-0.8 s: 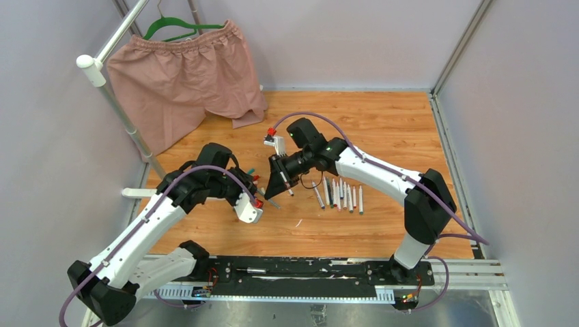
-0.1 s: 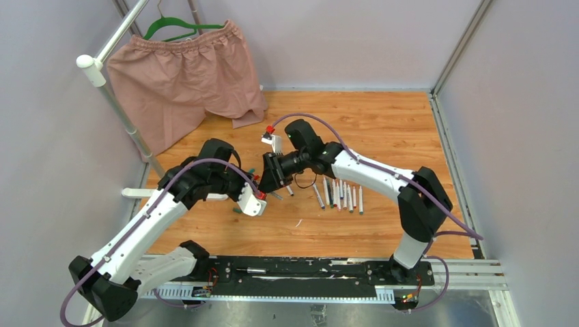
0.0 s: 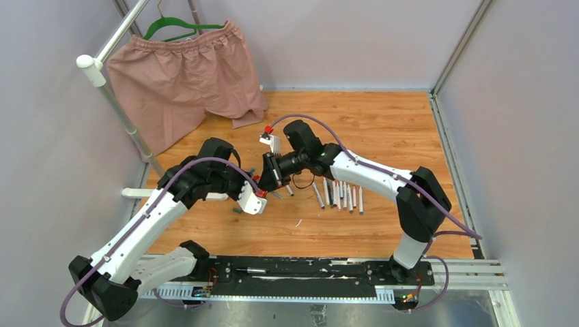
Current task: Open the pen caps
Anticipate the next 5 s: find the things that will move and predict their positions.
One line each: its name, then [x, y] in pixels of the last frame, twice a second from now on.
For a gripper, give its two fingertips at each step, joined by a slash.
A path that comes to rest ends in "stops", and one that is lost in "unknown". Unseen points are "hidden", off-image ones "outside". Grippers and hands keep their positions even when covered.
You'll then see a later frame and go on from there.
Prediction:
grey pen: [271, 192] [281, 195] [296, 195] [310, 194] stops
white pen with black ends: [288, 186] [288, 186] [288, 186] [288, 186] [288, 186] [288, 186] [288, 186] [288, 186] [288, 187] [276, 196] [267, 203]
black pen cap: hidden hidden hidden [281, 175] [281, 175] [281, 175] [281, 175] hidden hidden [263, 191] hidden
robot's left gripper: [252, 177]/[251, 178] [250, 171]/[250, 172] [245, 169]/[245, 171] [250, 183]/[249, 184] [252, 196]/[252, 197] [254, 198]/[252, 210] [254, 185]/[252, 203] [236, 168]/[242, 192] [233, 167]/[241, 192] [244, 162]/[241, 192] [257, 176]/[248, 198]
robot's right gripper: [256, 194]/[256, 194] [273, 206]/[273, 206] [297, 206]/[298, 205] [305, 194]/[308, 193] [307, 189]/[312, 187] [307, 184]/[316, 182] [296, 184]/[305, 181] [285, 185]/[293, 182] [287, 185]/[287, 185] [273, 188]/[273, 188] [264, 202]/[264, 201]

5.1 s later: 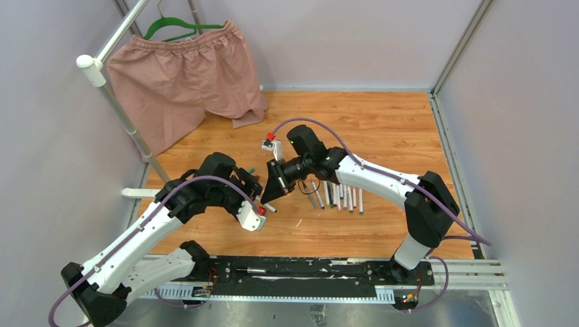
white pen with black ends: [266, 204] [265, 201] [267, 198] [278, 199] [299, 205] [304, 196] [306, 191] stops
robot's left gripper: [258, 180]/[249, 198] [251, 185]/[250, 188] [251, 182]/[249, 185] [248, 171]/[247, 173] [244, 170]/[243, 173] [249, 196]/[249, 199] [251, 195]/[251, 207] [246, 163]/[252, 188] [211, 154]/[232, 167] [209, 155]/[232, 162] [208, 156]/[231, 162]
robot's right gripper: [262, 201]/[262, 201] [259, 199]/[260, 198] [255, 198]/[256, 198] [271, 203]/[271, 203] [297, 201]/[297, 201] [302, 189]/[305, 188] [302, 189]/[309, 187] [308, 171]/[330, 165] [393, 174]/[421, 182] [405, 172]/[430, 183] [390, 169]/[416, 174]

